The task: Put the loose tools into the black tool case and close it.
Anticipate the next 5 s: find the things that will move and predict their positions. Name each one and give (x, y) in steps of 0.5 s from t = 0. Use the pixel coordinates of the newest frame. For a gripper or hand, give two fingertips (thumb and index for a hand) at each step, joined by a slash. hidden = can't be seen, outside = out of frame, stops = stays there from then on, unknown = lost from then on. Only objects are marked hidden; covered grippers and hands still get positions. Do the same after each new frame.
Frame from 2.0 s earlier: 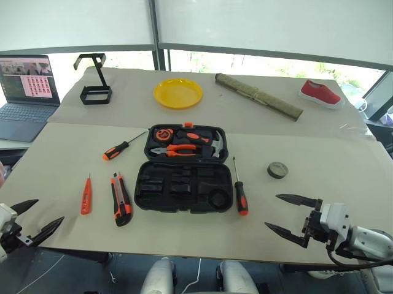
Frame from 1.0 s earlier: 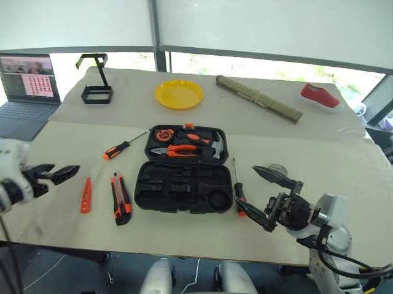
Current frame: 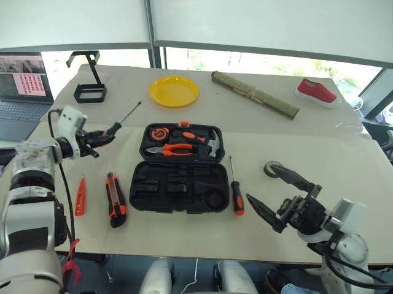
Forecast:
black and orange screwdriver: (116, 127) (140, 138) (161, 159) (175, 167) (175, 166) (174, 167) (173, 168) stops
left gripper: (112, 130)/(115, 136) (131, 139)/(134, 147) (152, 157)/(152, 166) (166, 160)/(164, 172) (170, 153)/(168, 168) (165, 161)/(164, 167) (144, 157)/(145, 169) (122, 175)/(123, 203) (126, 177)/(127, 206) (130, 178)/(131, 209) (132, 178)/(133, 209)
right gripper: (270, 165)/(246, 194) (261, 167)/(244, 196) (255, 163)/(242, 191) (251, 164)/(239, 190) (247, 162)/(236, 189) (254, 167)/(240, 191) (274, 185)/(257, 204) (287, 209)/(264, 221) (264, 199)/(249, 207) (241, 189)/(233, 194) (252, 189)/(252, 200)

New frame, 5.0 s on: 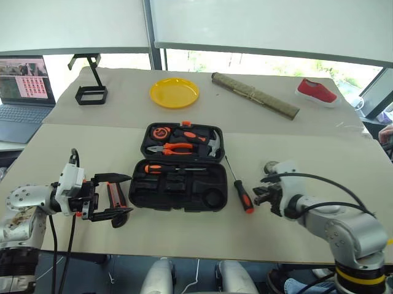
black tool case: (179, 168) (178, 168) (179, 168) (177, 168) (177, 168) (176, 169) (175, 170) (174, 170) stops
black and orange screwdriver: (171, 169) (170, 169) (171, 169) (169, 169) (169, 169) (168, 169) (167, 170) (166, 170) stops
black and orange screwdriver: (240, 187) (239, 187) (245, 179) (236, 161) (184, 173) (188, 176) (188, 178) stops
orange voltage tester pen: (81, 197) (80, 198) (80, 198) (79, 199) (79, 198) (78, 198) (78, 198) (77, 199) (74, 201) stops
orange and black utility knife: (117, 201) (115, 202) (116, 202) (114, 203) (114, 202) (113, 202) (113, 203) stops
left gripper: (132, 178)/(133, 209) (135, 179)/(135, 209) (134, 178)/(136, 210) (125, 179)/(131, 209) (111, 187)/(122, 214) (111, 185)/(123, 212) (112, 184)/(124, 211) (112, 183)/(124, 209) (112, 183)/(123, 209) (110, 182)/(122, 209) (87, 182)/(103, 206)
right gripper: (253, 189)/(254, 201) (253, 182)/(240, 190) (249, 176)/(242, 188) (240, 163)/(236, 169) (184, 171)/(183, 176) (188, 170)/(188, 178) (190, 167)/(192, 180) (185, 171)/(185, 177) (182, 171)/(182, 176) (172, 172)/(174, 176) (181, 166)/(179, 172)
bystander's hand: (385, 140)/(380, 142) (382, 139)/(377, 140) (381, 138)/(376, 140) (379, 135)/(374, 137) (379, 135)/(374, 137) (379, 135)/(374, 136) (379, 134)/(373, 136) (378, 134)/(373, 136) (375, 132)/(369, 134) (375, 132)/(369, 134) outside

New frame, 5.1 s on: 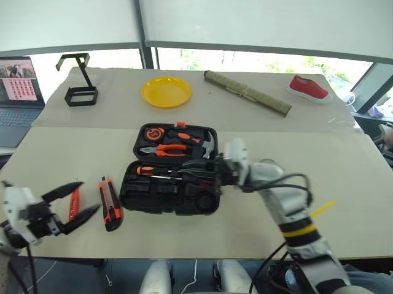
orange voltage tester pen: (74, 201) (76, 199) (78, 199) (79, 191) (97, 168) (163, 178) (161, 182) (156, 182) (154, 183) stops
left gripper: (84, 182)/(101, 205) (45, 197)/(71, 202) (36, 206)/(60, 201) (73, 199)/(83, 196) (90, 173)/(97, 176) (152, 176)/(151, 184) (153, 177)/(151, 186) (150, 176)/(149, 188) (149, 173)/(146, 191) (148, 171)/(143, 194) (151, 175)/(148, 190)
right gripper: (182, 165)/(179, 171) (213, 171)/(212, 196) (232, 177)/(227, 217) (230, 170)/(223, 210) (237, 173)/(229, 211) (247, 172)/(236, 207) (247, 171)/(235, 205) (244, 174)/(232, 207) (244, 175)/(232, 209) (244, 176)/(233, 210) (238, 174)/(229, 207)

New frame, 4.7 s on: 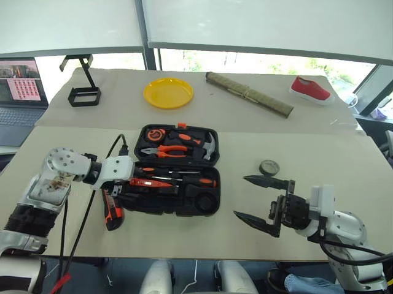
orange and black utility knife: (111, 204) (112, 203) (113, 203) (113, 203) (114, 203) (115, 202) (116, 202) (108, 196) (102, 179) (131, 187) (156, 194)
left gripper: (146, 171)/(141, 197) (154, 177)/(152, 185) (158, 182)/(155, 186) (114, 183)/(125, 193) (65, 202)/(90, 213) (66, 218)/(95, 223) (102, 207)/(128, 210) (98, 199)/(120, 200) (93, 179)/(109, 185) (124, 182)/(129, 195) (150, 184)/(147, 202)
right gripper: (243, 178)/(233, 211) (236, 171)/(226, 205) (232, 170)/(221, 204) (246, 172)/(234, 205) (257, 176)/(246, 210) (250, 175)/(240, 215) (238, 171)/(230, 214) (237, 171)/(229, 212) (239, 168)/(230, 208) (246, 176)/(237, 215) (252, 183)/(242, 221)

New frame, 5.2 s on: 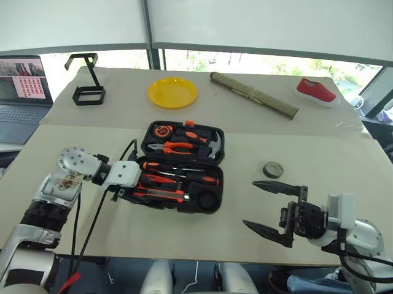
orange and black utility knife: (157, 194) (165, 194) (165, 196) (165, 196) (164, 196) (162, 197) (161, 197) (162, 197) (161, 197) (161, 198) (165, 198)
roll of black tape: (273, 170) (275, 171) (274, 170) (274, 170) (272, 171) (270, 170) (268, 169) (272, 169) (257, 171) (220, 173) (212, 198)
left gripper: (151, 183)/(149, 202) (157, 182)/(158, 203) (154, 167)/(155, 203) (165, 183)/(164, 192) (168, 188)/(166, 190) (156, 177)/(156, 188) (134, 171)/(136, 196) (152, 172)/(154, 201) (156, 177)/(157, 209) (151, 186)/(148, 222) (139, 200)/(136, 235)
right gripper: (252, 183)/(242, 221) (249, 184)/(239, 222) (246, 185)/(237, 222) (244, 185)/(235, 223) (244, 184)/(235, 221) (274, 184)/(258, 214) (307, 183)/(285, 202) (285, 166)/(271, 185) (255, 171)/(249, 183) (217, 173)/(212, 182) (210, 198)/(208, 207)

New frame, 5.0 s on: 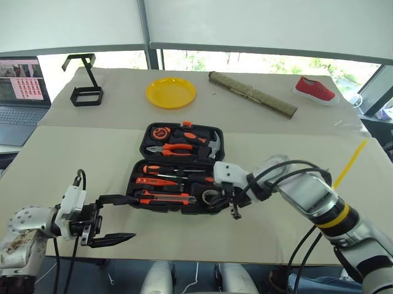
black tool case: (178, 169) (177, 170) (177, 170) (180, 171) (185, 179) (185, 183) (186, 184) (189, 182) (188, 162) (191, 171) (196, 189)
black and orange screwdriver: (170, 170) (170, 170) (170, 170) (171, 172) (176, 181) (176, 185) (177, 185) (179, 184) (179, 170) (180, 176) hidden
black and orange screwdriver: (191, 179) (191, 179) (191, 179) (193, 180) (198, 188) (198, 192) (200, 192) (202, 191) (201, 177) (203, 181) hidden
orange voltage tester pen: (157, 182) (157, 182) (157, 182) (158, 184) (163, 195) (164, 200) (165, 201) (167, 199) (168, 185) (170, 190) hidden
orange and black utility knife: (165, 198) (165, 199) (165, 199) (167, 200) (174, 212) (175, 217) (176, 218) (179, 216) (180, 200) (182, 206) hidden
roll of black tape: (212, 198) (210, 201) (210, 201) (213, 202) (221, 210) (223, 214) (225, 215) (227, 213) (226, 196) (229, 200) hidden
left gripper: (139, 200)/(136, 235) (125, 186)/(133, 211) (133, 170)/(136, 179) (142, 161)/(142, 164) (137, 169)/(141, 174) (117, 171)/(129, 177) (140, 166)/(143, 170) (147, 161)/(147, 165) (142, 146)/(143, 150) (139, 158)/(141, 163) (122, 165)/(134, 182)
right gripper: (210, 198)/(208, 207) (210, 202)/(212, 221) (218, 177)/(220, 185) (220, 164)/(222, 168) (231, 166)/(229, 173) (247, 162)/(238, 176) (229, 162)/(227, 169) (225, 155)/(226, 161) (228, 140)/(229, 145) (237, 150)/(234, 156) (262, 167)/(254, 182)

